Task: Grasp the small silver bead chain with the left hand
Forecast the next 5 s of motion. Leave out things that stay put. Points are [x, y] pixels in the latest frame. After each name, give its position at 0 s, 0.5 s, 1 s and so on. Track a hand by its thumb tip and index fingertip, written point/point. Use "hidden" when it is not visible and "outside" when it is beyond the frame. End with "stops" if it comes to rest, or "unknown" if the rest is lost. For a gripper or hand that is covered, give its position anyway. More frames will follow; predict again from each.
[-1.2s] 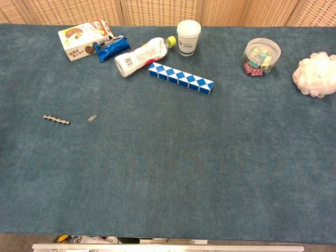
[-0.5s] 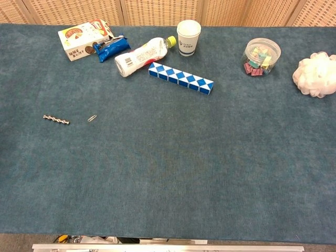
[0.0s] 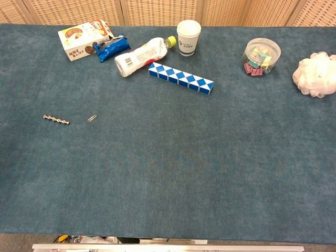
left robot hand: outside [28, 115]/[41, 93] [43, 118]/[49, 103] [52, 123]/[57, 111] [57, 127]/[60, 116] [61, 124]/[62, 117] [63, 123]/[64, 117] [64, 124]/[65, 118] [65, 125]/[65, 120] [66, 125]/[66, 120] [67, 121]/[66, 117]

